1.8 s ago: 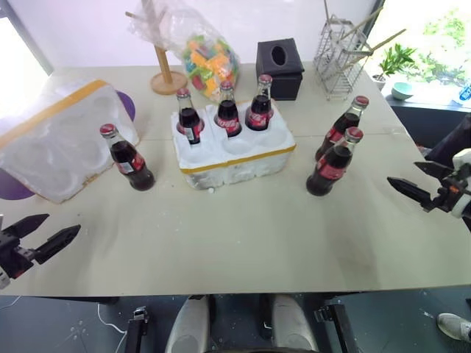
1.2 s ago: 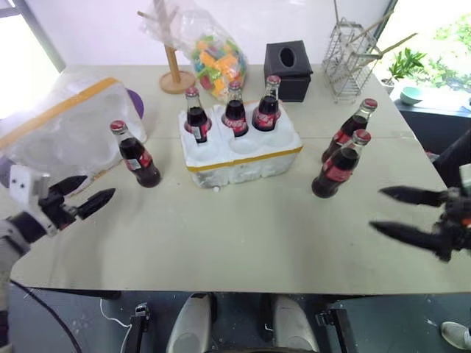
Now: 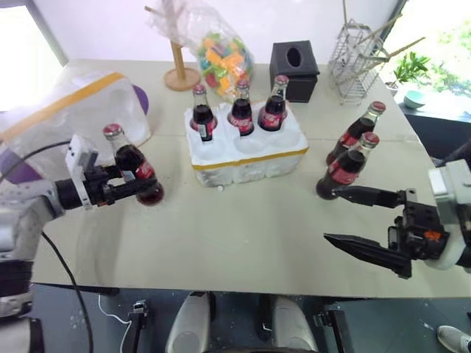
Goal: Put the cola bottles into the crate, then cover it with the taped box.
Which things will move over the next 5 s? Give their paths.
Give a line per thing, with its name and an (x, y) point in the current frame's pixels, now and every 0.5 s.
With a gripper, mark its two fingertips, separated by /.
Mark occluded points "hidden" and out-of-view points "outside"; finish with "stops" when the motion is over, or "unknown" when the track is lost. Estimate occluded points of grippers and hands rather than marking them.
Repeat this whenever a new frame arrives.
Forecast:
glass cola bottle: (135, 166) (169, 147) (203, 143) (199, 144) (195, 145) (189, 145) (187, 145) (184, 146) stops
glass cola bottle: (345, 168) (345, 168) (341, 166) (335, 165) (331, 164) (315, 127) (270, 102) (234, 122) (229, 132) (228, 134) (226, 135)
glass cola bottle: (354, 136) (354, 136) (350, 135) (344, 133) (339, 132) (333, 130) (331, 129) (330, 129) (333, 129) (330, 129) (327, 129)
white foam box with yellow tape: (73, 131) (73, 130) (69, 132) (67, 136) (63, 139) (58, 142) (56, 142) stops
left gripper: (138, 166)/(158, 180) (172, 144)/(191, 165) (207, 134)/(219, 157) (180, 113)/(185, 148) (203, 159)/(207, 196) (185, 163)/(196, 196) (169, 156)/(184, 186) (168, 152)/(185, 182) (174, 150)/(189, 180) (183, 146)/(197, 178) (190, 148)/(202, 179)
right gripper: (332, 191)/(323, 235) (331, 188)/(318, 226) (333, 182)/(313, 214) (354, 174)/(328, 194) (346, 165)/(318, 173) (315, 126)/(290, 138) (270, 103)/(246, 120) (236, 123)/(217, 141) (267, 123)/(244, 141) (335, 134)/(305, 139) (335, 120)/(311, 130)

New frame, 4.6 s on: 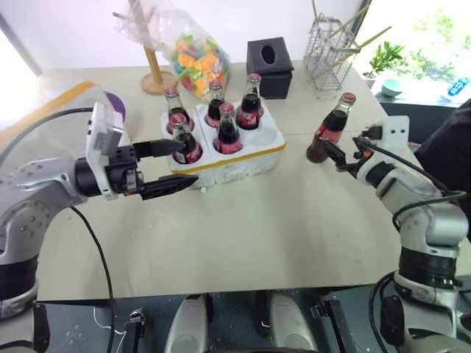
glass cola bottle: (330, 129) (323, 120) (299, 75) (269, 105) (259, 121) (262, 125) (258, 124) (259, 124) (259, 124) (259, 124) (265, 125)
white foam box with yellow tape: (55, 143) (54, 143) (54, 143) (52, 143) (50, 144) (52, 143) (48, 144) (49, 143) (49, 141) (46, 141) (52, 62)
left gripper: (185, 145)/(199, 177) (189, 148)/(201, 179) (184, 148)/(198, 179) (144, 154)/(161, 184) (86, 162)/(107, 192) outside outside outside outside outside outside
right gripper: (350, 138)/(319, 139) (329, 112)/(304, 123) (297, 75)/(270, 85) (285, 96)/(263, 112) (300, 98)/(282, 122) (314, 110)/(308, 146) (313, 110)/(302, 141) (319, 119)/(305, 146) (318, 118)/(303, 145) (318, 116)/(302, 143) (322, 134)/(306, 161)

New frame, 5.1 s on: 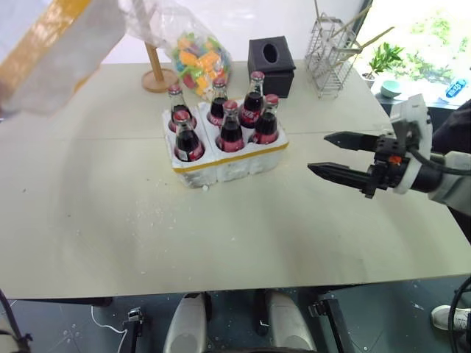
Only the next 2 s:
white foam box with yellow tape: (54, 46) (159, 38) (203, 71) (211, 92) (218, 108)
left gripper: outside (81, 69)/(85, 87) (124, 95)/(125, 113) (135, 116)/(133, 136) (134, 138)/(131, 169)

